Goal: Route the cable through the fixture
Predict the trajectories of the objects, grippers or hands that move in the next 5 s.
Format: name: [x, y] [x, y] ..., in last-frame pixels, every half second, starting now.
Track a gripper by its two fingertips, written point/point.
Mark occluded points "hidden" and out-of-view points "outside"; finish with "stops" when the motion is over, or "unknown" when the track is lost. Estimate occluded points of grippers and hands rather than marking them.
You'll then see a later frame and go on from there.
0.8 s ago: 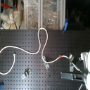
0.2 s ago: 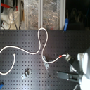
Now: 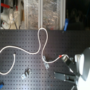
robot's right gripper: [73, 71]/[73, 70] [68, 74]/[68, 73] [72, 72]/[72, 71] [74, 72]/[74, 71] [73, 73]/[73, 72] [72, 72]/[73, 72] [75, 69]/[75, 69] [75, 69]/[75, 68] [73, 67]/[73, 66] [70, 66]/[71, 65] [69, 62]/[70, 62]

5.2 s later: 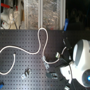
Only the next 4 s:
robot's right gripper: [69, 61]/[69, 61] [68, 61]/[69, 60] [68, 60]/[69, 60] [68, 59]/[68, 59] [70, 58]/[71, 58] [69, 57]/[70, 57] [69, 58]/[70, 58] [68, 58]/[68, 57] [64, 59]/[65, 58]

